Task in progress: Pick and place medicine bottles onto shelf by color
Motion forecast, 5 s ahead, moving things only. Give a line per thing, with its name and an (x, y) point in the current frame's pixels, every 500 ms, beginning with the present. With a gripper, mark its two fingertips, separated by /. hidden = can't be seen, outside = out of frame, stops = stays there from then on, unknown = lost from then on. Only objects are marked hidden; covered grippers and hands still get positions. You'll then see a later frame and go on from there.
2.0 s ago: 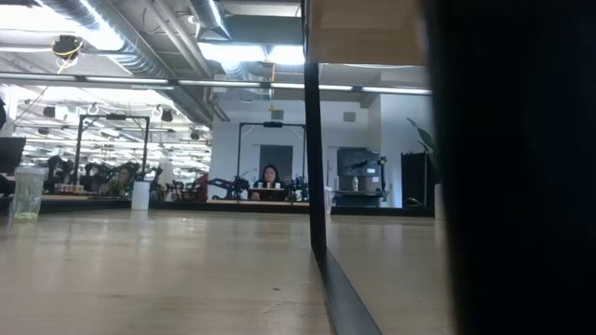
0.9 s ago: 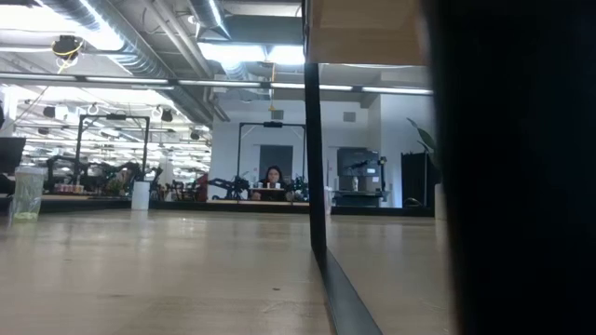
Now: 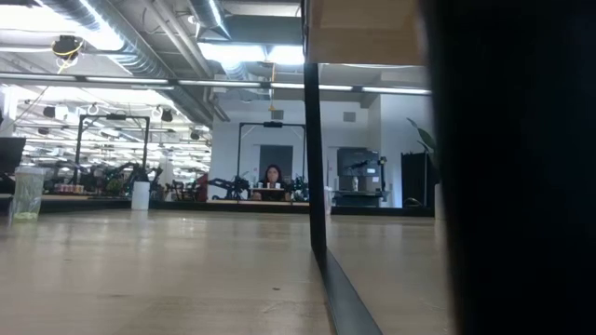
robot's left gripper: outside outside outside outside outside outside outside outside outside outside (277, 4)/outside
robot's right gripper: outside outside outside outside outside outside outside outside (520, 44)/(531, 54) (540, 105)/(556, 107) (547, 133)/(569, 132)

